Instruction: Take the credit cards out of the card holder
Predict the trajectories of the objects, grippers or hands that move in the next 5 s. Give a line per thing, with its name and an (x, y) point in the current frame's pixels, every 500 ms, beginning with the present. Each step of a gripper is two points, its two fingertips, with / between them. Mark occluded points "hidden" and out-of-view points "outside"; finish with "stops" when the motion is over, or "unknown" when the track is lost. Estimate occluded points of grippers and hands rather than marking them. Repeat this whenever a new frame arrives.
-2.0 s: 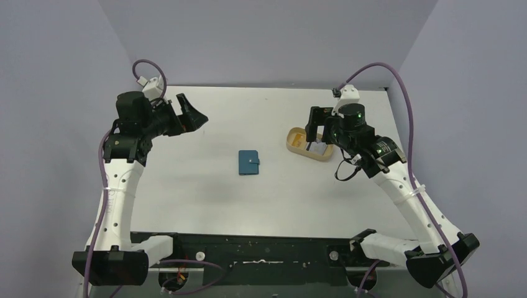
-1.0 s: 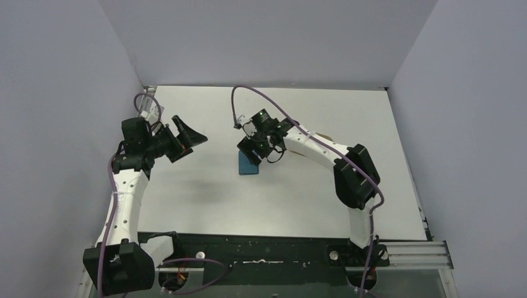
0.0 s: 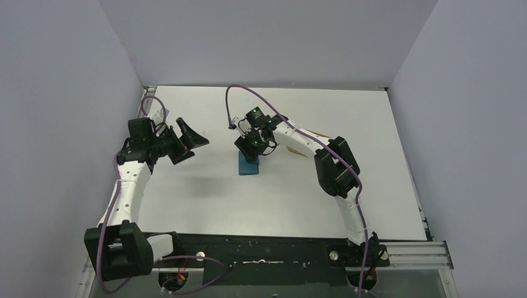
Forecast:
blue card holder: (249, 162) (249, 162) (248, 162) (251, 161) (251, 164) (252, 167) (260, 168) (261, 167) (269, 168) (267, 168) (262, 168)
robot's left gripper: (195, 152)/(208, 140) (196, 154)/(209, 142) (213, 163)/(228, 153) (225, 164)/(239, 154) (236, 159)/(247, 151) (243, 162)/(243, 162) (239, 160)/(245, 155) (241, 165)/(248, 160) (236, 170)/(244, 165) stops
robot's right gripper: (247, 161)/(253, 154) (249, 162)/(253, 157) (251, 162)/(252, 161) (255, 162)/(255, 162) (253, 166)/(253, 166) (250, 159)/(250, 159) (253, 152)/(254, 152) (270, 159)/(270, 159) (285, 166)/(285, 166) (284, 168)/(294, 168) (275, 163)/(283, 165)

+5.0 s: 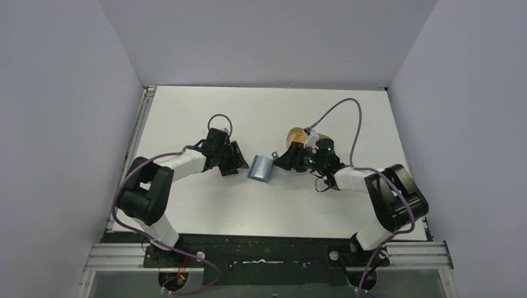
robot's left gripper: (239, 171)/(248, 166) (247, 163)/(256, 160) (257, 163)/(266, 160) (265, 165)/(274, 162) (267, 165)/(276, 162) (267, 166)/(276, 163) (267, 166)/(275, 163) (268, 166)/(277, 163) (268, 165)/(277, 163) (264, 163)/(276, 159) (239, 154)/(255, 145)
robot's right gripper: (274, 163)/(282, 164) (262, 161)/(271, 161) (261, 175)/(272, 171) (269, 178)/(282, 174) (270, 175)/(276, 174) (278, 173)/(280, 173) (274, 172)/(282, 172) (267, 175)/(279, 173) (266, 172)/(273, 171) (267, 170)/(267, 170) (273, 167)/(273, 167)

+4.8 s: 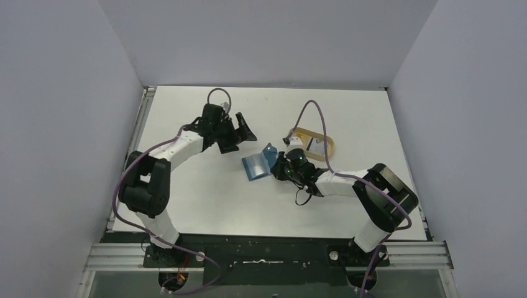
blue card holder: (259, 163) (260, 158) (259, 157) (257, 158) (255, 159) (254, 159) (254, 159) (250, 154) (250, 159) (252, 166) (254, 167)
robot's left gripper: (241, 148)/(257, 138) (238, 169)/(254, 160) (246, 161)/(257, 149) (245, 164)/(252, 152) (240, 164)/(243, 159) (238, 162)/(240, 159) (239, 161)/(239, 161) (238, 159)/(238, 159) (233, 152)/(233, 152) (236, 167)/(236, 167) (236, 167)/(236, 167)
robot's right gripper: (272, 170)/(272, 170) (271, 164)/(272, 164) (265, 165)/(266, 165) (263, 166)/(264, 166) (264, 166)/(264, 166) (264, 167)/(264, 167) (264, 167)/(264, 167) (260, 163)/(271, 166) (251, 143)/(267, 142) (251, 163)/(266, 161) (242, 150)/(256, 148)

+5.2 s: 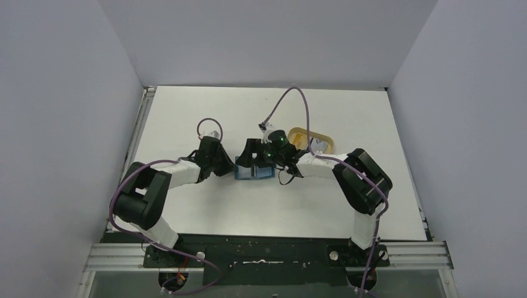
grey credit card with black stripe: (248, 167) (249, 166) (249, 166) (248, 166) (247, 166) (246, 167) (248, 167) (252, 167) (257, 167) (262, 168) (271, 159)
robot's right gripper: (236, 161)/(250, 161) (242, 168)/(255, 168) (248, 165)/(263, 167) (241, 163)/(252, 166) (241, 161)/(249, 164) (234, 165)/(241, 168) (236, 166)/(243, 170) (244, 167)/(249, 170) (252, 170)/(255, 172) (257, 171)/(258, 172) (261, 171)/(261, 171)

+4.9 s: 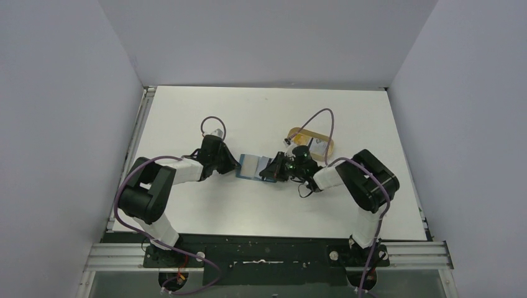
grey credit card with black stripe: (265, 169) (305, 118) (319, 139) (319, 142) (318, 146) stops
robot's right gripper: (260, 174)/(260, 174) (308, 123)/(308, 123) (314, 144)/(314, 144) (314, 148)/(314, 148) (317, 148)/(318, 149) (317, 152)/(319, 153) (326, 140)/(331, 142) (311, 132)/(317, 133) (309, 144)/(314, 146) (309, 149)/(314, 151) (311, 137)/(318, 139)

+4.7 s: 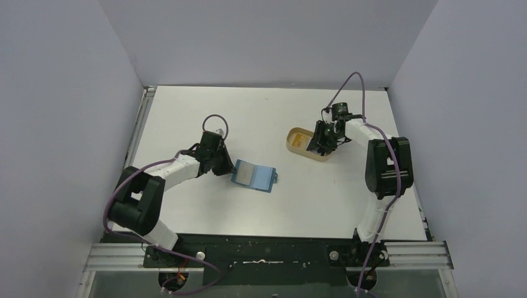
robot's right gripper: (310, 149)/(316, 151) (294, 115)/(303, 116) (241, 164)/(250, 162) (235, 165)/(244, 163) (254, 155)/(264, 153) (247, 164)/(257, 163) (251, 176)/(261, 175) (256, 179)/(266, 179) (250, 180)/(260, 179) (244, 179)/(254, 178) (234, 180)/(243, 179)

